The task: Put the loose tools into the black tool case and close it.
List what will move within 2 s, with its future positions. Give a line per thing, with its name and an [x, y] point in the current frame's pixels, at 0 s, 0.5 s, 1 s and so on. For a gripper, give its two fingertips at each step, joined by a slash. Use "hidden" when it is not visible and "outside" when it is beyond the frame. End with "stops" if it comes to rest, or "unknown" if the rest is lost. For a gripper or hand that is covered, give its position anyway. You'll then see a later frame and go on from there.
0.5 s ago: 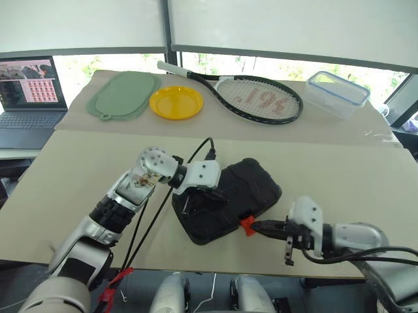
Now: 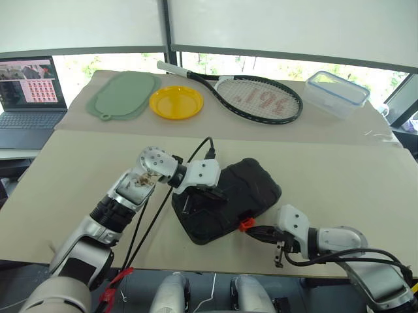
black tool case with red latch: [226, 201] [226, 201] [226, 201] [220, 196] [218, 196]
left gripper: [227, 199]/[226, 202] [229, 195]/[227, 198] [228, 192]/[227, 195] [223, 190]/[222, 194] [204, 184]/[202, 195]
right gripper: [246, 230]/[246, 232] [250, 229]/[250, 231] [242, 226]/[242, 229] [249, 213]/[248, 218] [272, 207]/[268, 221]

